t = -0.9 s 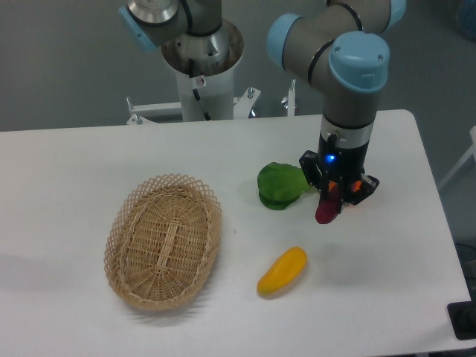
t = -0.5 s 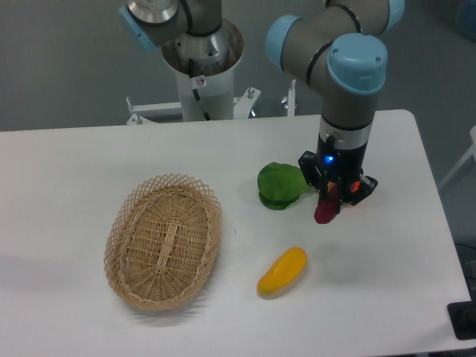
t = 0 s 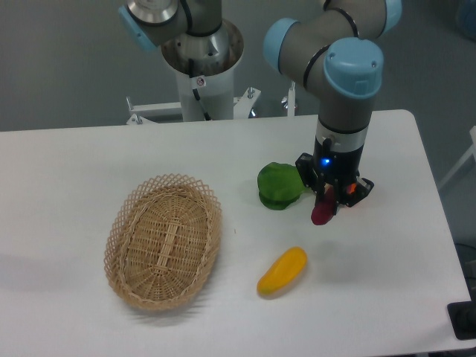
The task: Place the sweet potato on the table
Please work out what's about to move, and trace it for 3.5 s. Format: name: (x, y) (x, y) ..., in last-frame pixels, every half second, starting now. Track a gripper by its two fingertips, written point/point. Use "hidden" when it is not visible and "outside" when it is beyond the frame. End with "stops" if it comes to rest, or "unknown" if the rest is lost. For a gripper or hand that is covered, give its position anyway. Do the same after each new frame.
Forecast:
purple sweet potato: (326, 205) (333, 229) (340, 252) (341, 248) (335, 244) stops
gripper: (336, 210)/(321, 203) (339, 228)/(324, 221) (349, 257)/(334, 253) (349, 250)/(335, 247) (345, 247)/(329, 244) (345, 245)/(325, 241) (366, 242)/(324, 234) (394, 231)/(348, 221)

